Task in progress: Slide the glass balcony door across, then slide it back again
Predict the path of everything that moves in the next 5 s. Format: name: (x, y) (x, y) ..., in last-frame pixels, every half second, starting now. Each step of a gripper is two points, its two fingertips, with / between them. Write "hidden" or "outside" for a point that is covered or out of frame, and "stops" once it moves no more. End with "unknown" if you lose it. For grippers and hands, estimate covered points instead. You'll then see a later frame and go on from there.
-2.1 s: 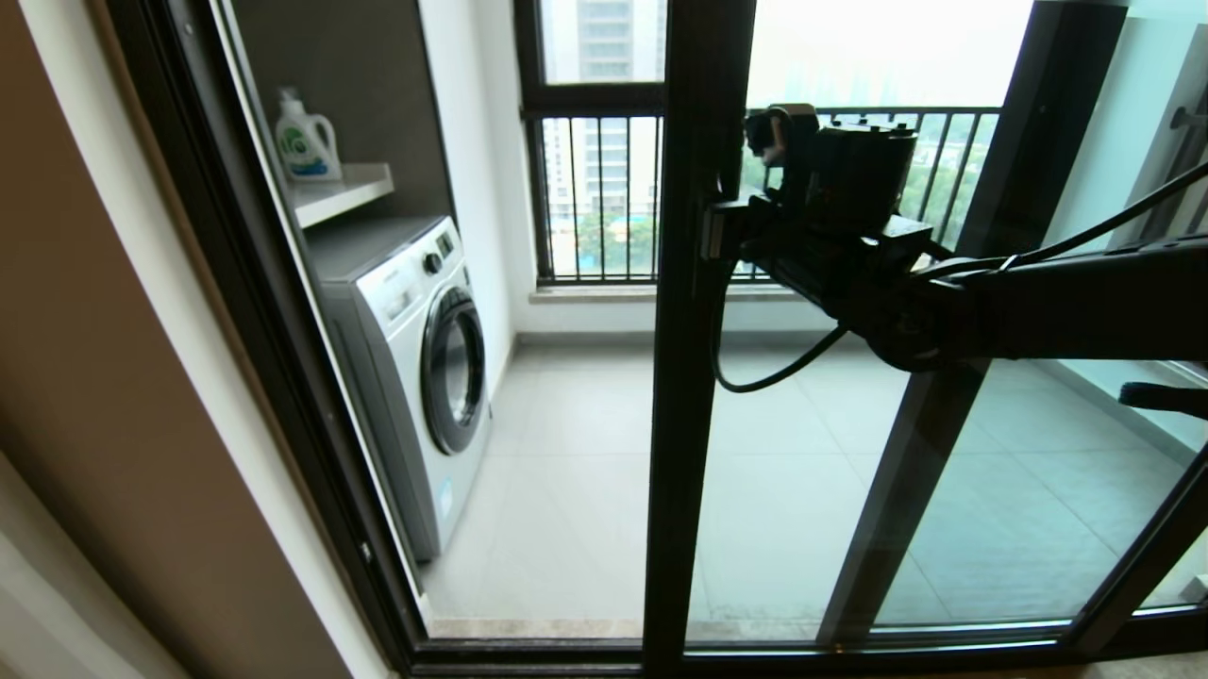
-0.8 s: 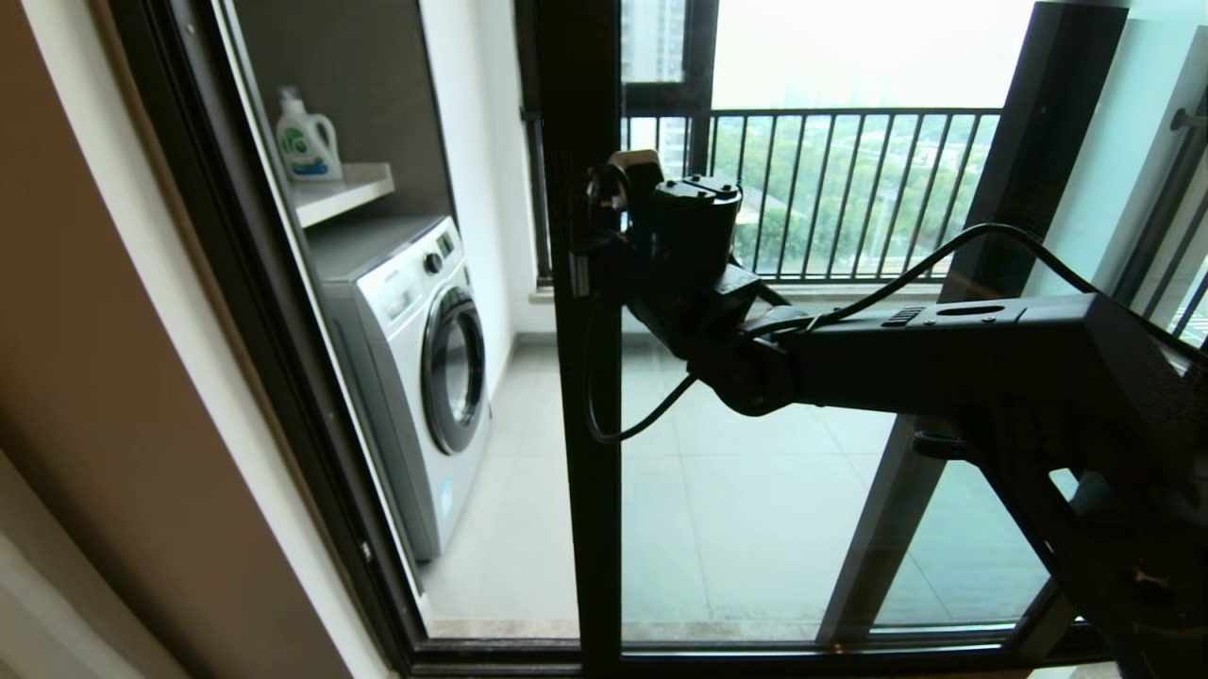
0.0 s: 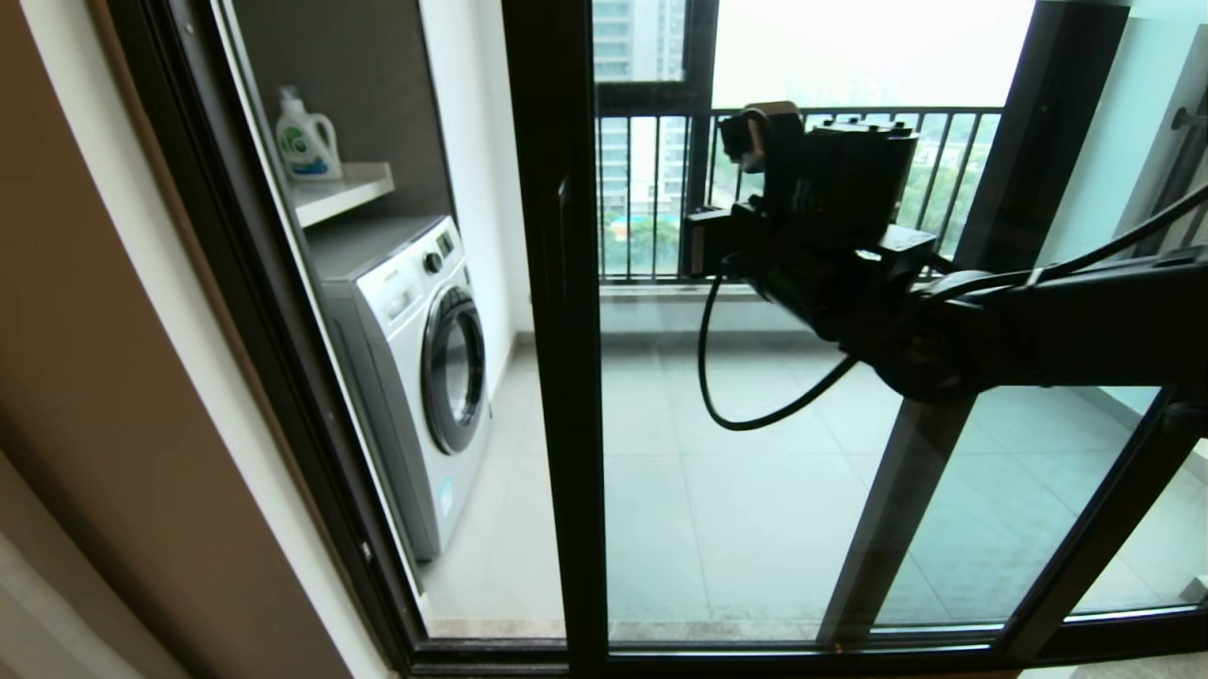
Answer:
robot's right gripper: (676, 191)/(679, 190) (936, 192)/(940, 191) outside outside outside outside outside outside stops

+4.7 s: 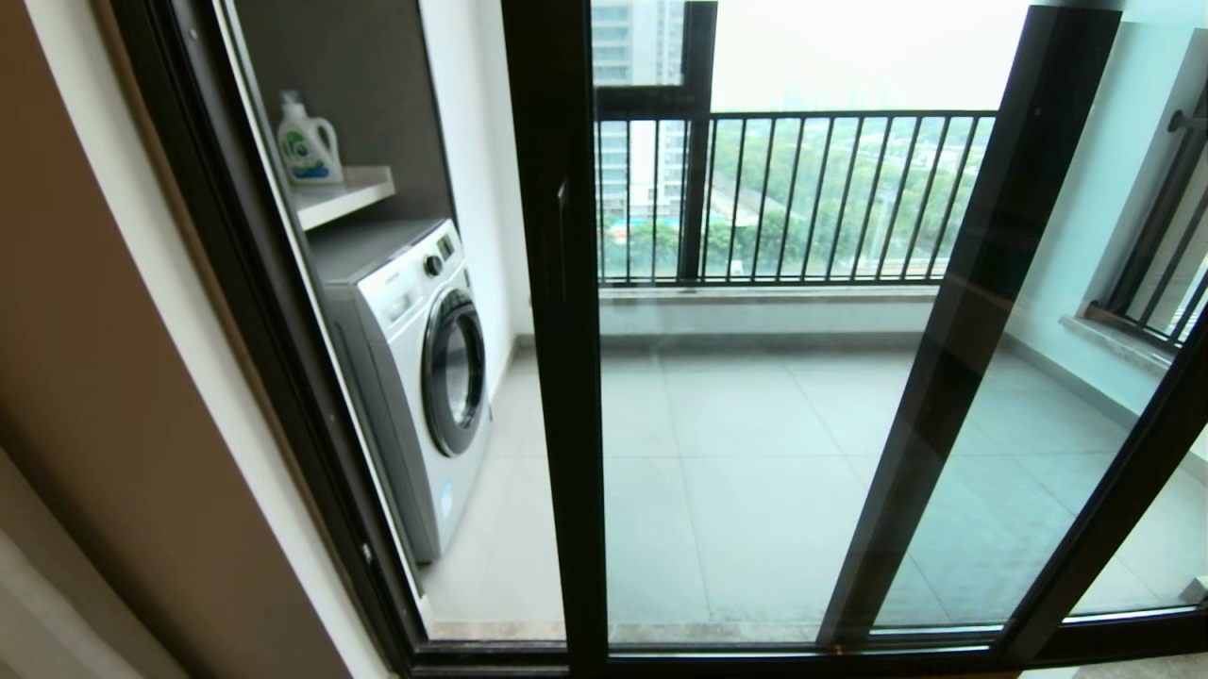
robot's left gripper: outside outside outside (74, 111)/(78, 112) (342, 111)/(345, 111) (489, 135)/(492, 135) (573, 160)/(575, 161) (620, 175)/(623, 176) (587, 198)/(590, 198) (550, 199)/(552, 199) (532, 199)/(535, 200)

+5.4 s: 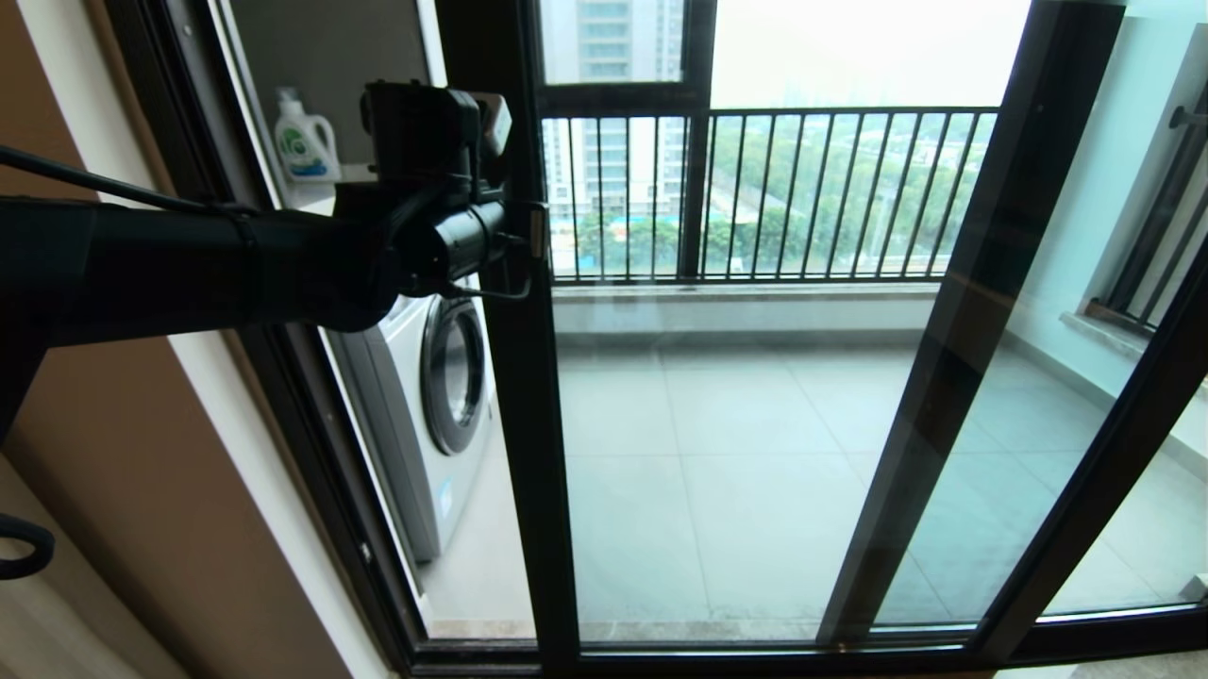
black-framed sliding glass door: (836, 319) (816, 318) (797, 317) (772, 316) (748, 314) (722, 313) (692, 312) (659, 311) (644, 311) stops
robot's left gripper: (519, 199)/(522, 199) (475, 189)/(478, 190) (446, 199)/(449, 199) (406, 195)/(409, 195) (363, 195)/(366, 195) (322, 199)/(325, 199) (284, 204)/(287, 204) (242, 205)/(245, 205) (207, 204)/(211, 203) (192, 205)/(195, 205) (220, 219)/(224, 219)

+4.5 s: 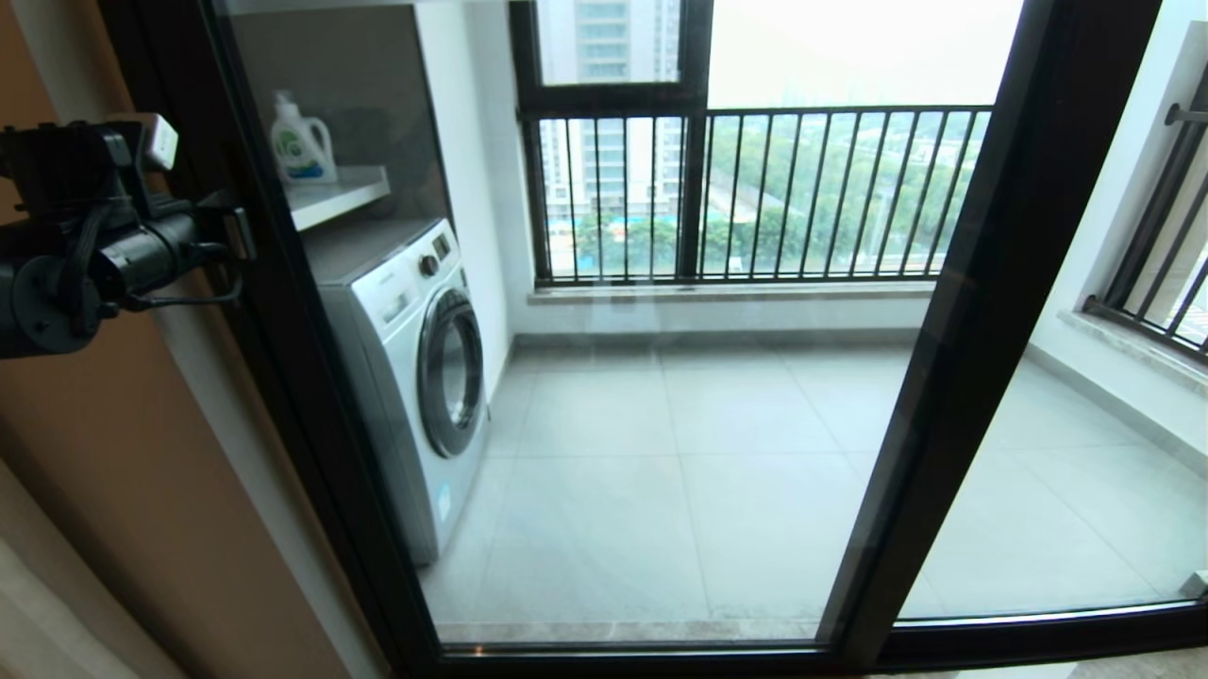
robot's left gripper: (192, 205)/(196, 205) (219, 220)/(223, 220) (207, 183)/(211, 183) (172, 173)/(175, 173) (187, 223)/(191, 223) (210, 255)/(213, 255) (226, 263)/(229, 263) (258, 260)/(261, 260) (289, 247)/(291, 247) (285, 235)/(288, 235) (282, 215)/(285, 215)

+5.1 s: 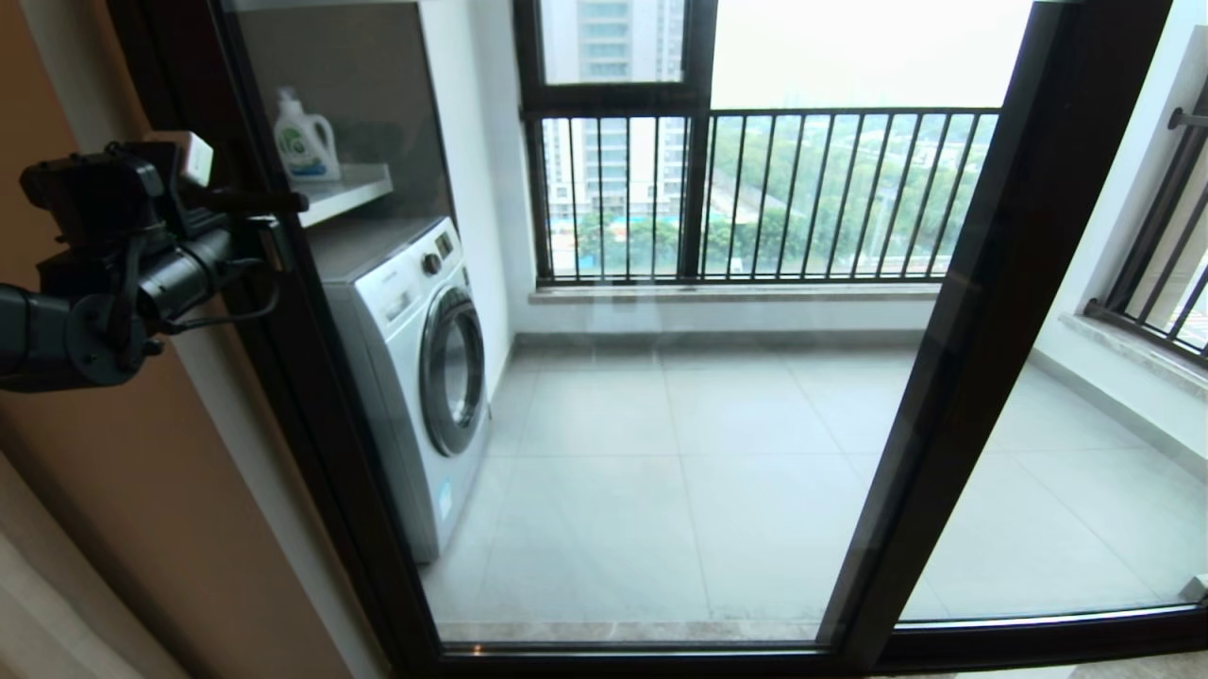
robot's left gripper: (280, 208)/(283, 208) (276, 195)/(279, 195) (261, 245)/(264, 245) (160, 250)/(163, 249) outside outside outside outside outside stops

